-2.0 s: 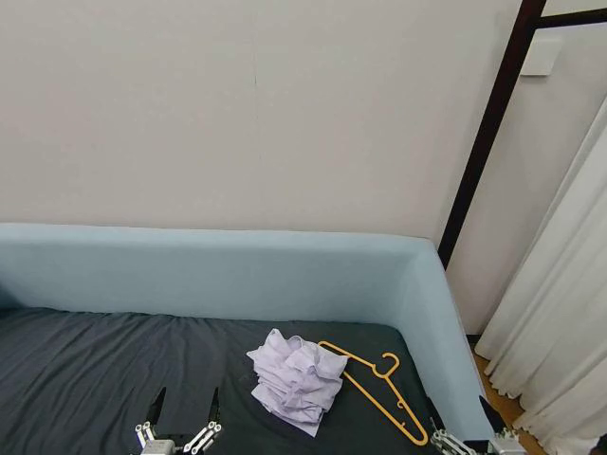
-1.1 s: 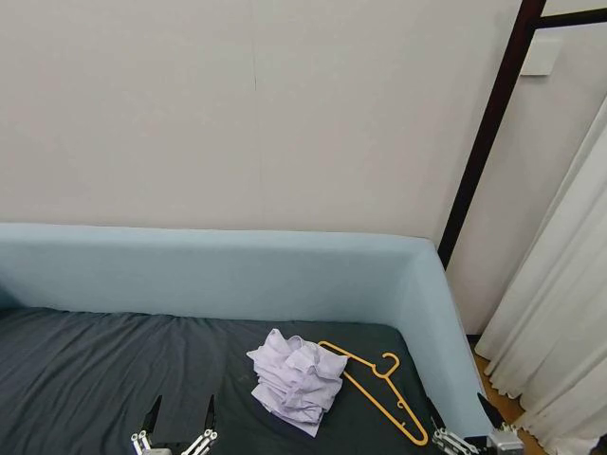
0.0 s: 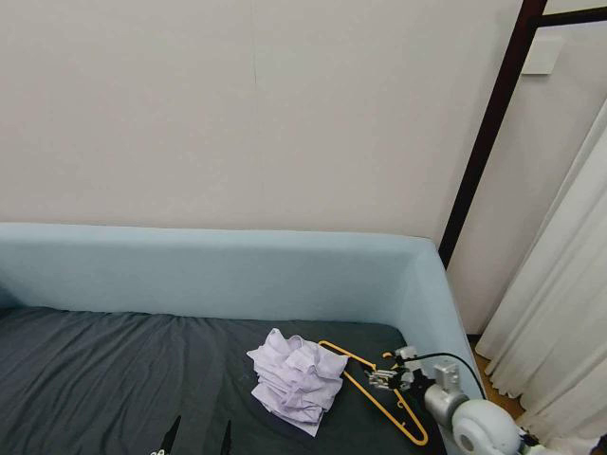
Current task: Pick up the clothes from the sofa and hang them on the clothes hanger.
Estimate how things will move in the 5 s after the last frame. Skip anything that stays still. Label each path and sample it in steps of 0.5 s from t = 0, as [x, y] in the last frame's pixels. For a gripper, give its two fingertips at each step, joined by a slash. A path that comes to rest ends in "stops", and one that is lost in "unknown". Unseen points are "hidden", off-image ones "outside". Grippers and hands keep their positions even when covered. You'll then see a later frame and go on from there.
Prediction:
lavender shirt: [297, 379] [297, 379] [297, 379] [297, 379] [297, 378] [309, 363] [337, 349] [377, 349] [368, 360] [346, 374] [325, 388]
robot's left gripper: [180, 421]/[227, 424] [171, 426]/[219, 427] [161, 431]/[210, 431] [162, 429]/[211, 428] [165, 430]/[214, 429] [168, 426]/[217, 425] [168, 422]/[217, 422] [174, 417]/[223, 419] [172, 418]/[220, 419] [159, 435]/[207, 433] [152, 450]/[202, 447]
robot's right gripper: [388, 355]/[361, 365] [350, 366]/[326, 382] [333, 378]/[312, 399] [327, 382]/[317, 392] [324, 385]/[323, 385] [334, 345]/[334, 345] [355, 291]/[355, 291] [407, 285]/[407, 286] [431, 311]/[431, 311] [338, 351]/[338, 351] [288, 344]/[287, 344]

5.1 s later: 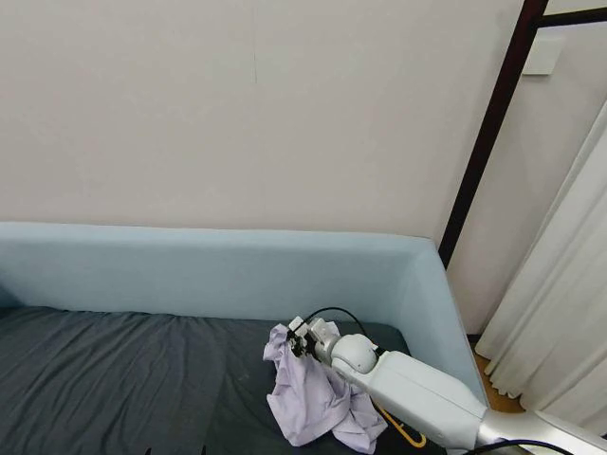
robot's left gripper: [151, 452]/[201, 449] outside/[203, 452] [157, 451]/[207, 449] [187, 430]/[233, 442] [189, 427]/[231, 446] [202, 411]/[233, 439] [247, 422]/[267, 453] [269, 416]/[289, 446] [273, 408]/[292, 436] [276, 413]/[294, 442] [279, 406]/[294, 429]
robot's right gripper: [287, 336]/[287, 337] [283, 324]/[277, 331] [299, 309]/[284, 329] [359, 292]/[335, 311] [425, 302]/[393, 317] [460, 327]/[422, 335] [472, 341]/[433, 346] [469, 346]/[430, 350] stops

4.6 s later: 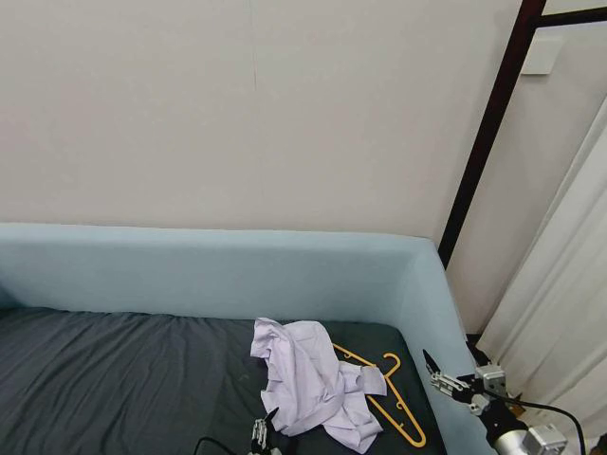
lavender shirt: [312, 384] [312, 383] [312, 382] [313, 381] [300, 384] [283, 390] [283, 393] stops
robot's left gripper: [277, 409]/[295, 438] [280, 407]/[293, 427] [283, 407]/[286, 412] [271, 386]/[271, 386] [221, 365]/[221, 365] [184, 367]/[184, 367] [182, 390]/[182, 390] [188, 387]/[189, 387] stops
robot's right gripper: [467, 345]/[428, 351] [464, 344]/[426, 350] [456, 346]/[419, 352] [447, 346]/[410, 353] [414, 353]/[380, 367] [380, 363]/[349, 380] [358, 367]/[330, 383] [329, 371]/[302, 382] [307, 362]/[282, 371] [293, 375]/[268, 380] [292, 366]/[267, 369]

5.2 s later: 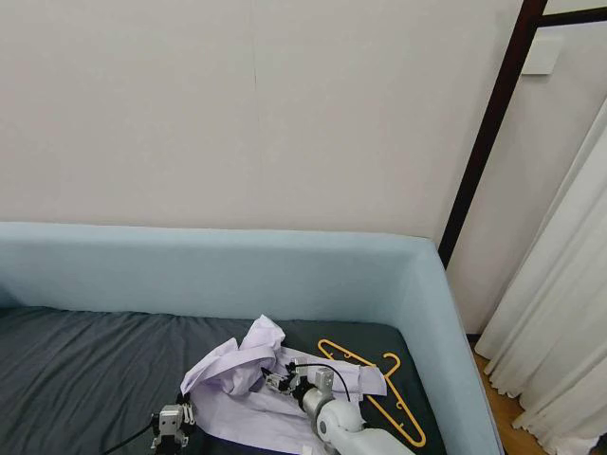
lavender shirt: [282, 395] [282, 395] [282, 394] [279, 384] [270, 341] [272, 295] [288, 281] [303, 318] [310, 354] [293, 387] [293, 391]
robot's left gripper: [187, 388]/[187, 388] [187, 389]/[188, 389] [189, 389]/[189, 389] [183, 360]/[183, 360] [175, 275]/[175, 275] [187, 193]/[187, 193] [190, 163]/[190, 163] [225, 164]/[225, 164] [226, 232]/[226, 232] [237, 297]/[237, 297] [237, 313]/[237, 313]
robot's right gripper: [288, 366]/[265, 369] [275, 367]/[266, 369] [274, 366]/[274, 366] [299, 335]/[299, 335] [301, 272]/[301, 272] [344, 207]/[344, 207] [375, 177]/[374, 177] [416, 165]/[416, 165] [367, 258]/[367, 258] [336, 315]/[336, 315] [343, 317]/[342, 317]

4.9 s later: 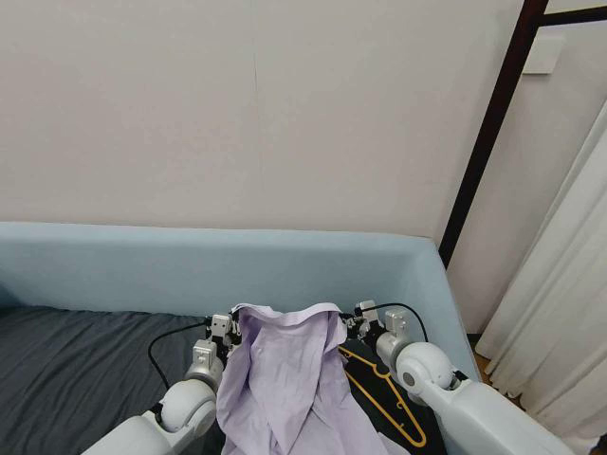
orange clothes hanger: [377, 389] [377, 389] [377, 389] [377, 389] [377, 389] [378, 389] [387, 367] [396, 333] [374, 354] [350, 369] [341, 363]
robot's left gripper: [235, 309]/[235, 309] [253, 324]/[253, 324] [253, 322]/[253, 322] [246, 322]/[246, 322] [243, 323]/[244, 323] [244, 324]/[245, 324] [243, 322]/[243, 322] [246, 315]/[246, 315] [246, 311]/[246, 311] [268, 312]/[269, 312] [276, 316]/[276, 316]
robot's right gripper: [342, 313]/[342, 313] [367, 333]/[359, 336] [405, 355]/[382, 361] [397, 372]/[374, 380] [400, 383]/[383, 386] [393, 388]/[390, 388] [401, 365]/[400, 365] [427, 333]/[425, 334] [398, 343]/[397, 345] [373, 369]/[372, 370] [378, 353]/[376, 354]

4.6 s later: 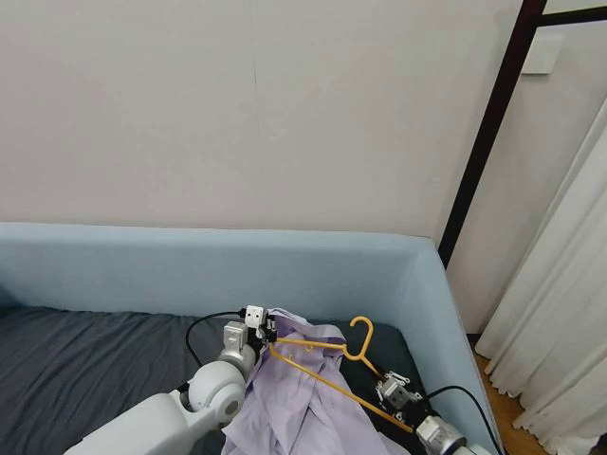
lavender shirt: [297, 395] [297, 394] [296, 393] [296, 391] [299, 387] [302, 382] [304, 377] [305, 373] [305, 371] [298, 371] [295, 372]
orange clothes hanger: [345, 371] [339, 360] [334, 350] [330, 340] [333, 327] [336, 314] [340, 305] [344, 300] [348, 297] [329, 293] [323, 290]
robot's left gripper: [273, 313]/[273, 313] [277, 317]/[277, 317] [298, 319]/[298, 319] [312, 322]/[313, 322] [321, 339]/[321, 339] [320, 343]/[321, 343] [327, 341]/[327, 341] [304, 353]/[324, 359] [252, 311]/[289, 326] [235, 258]/[265, 287] [257, 234]/[276, 269]
robot's right gripper: [371, 365]/[370, 366] [379, 352]/[378, 353] [366, 344]/[364, 345] [352, 333]/[351, 335] [359, 322]/[358, 324] [362, 309]/[361, 310] [366, 295]/[365, 296] [372, 294]/[371, 295] [374, 288]/[373, 289] [353, 284]/[352, 286] [342, 281]/[341, 282]

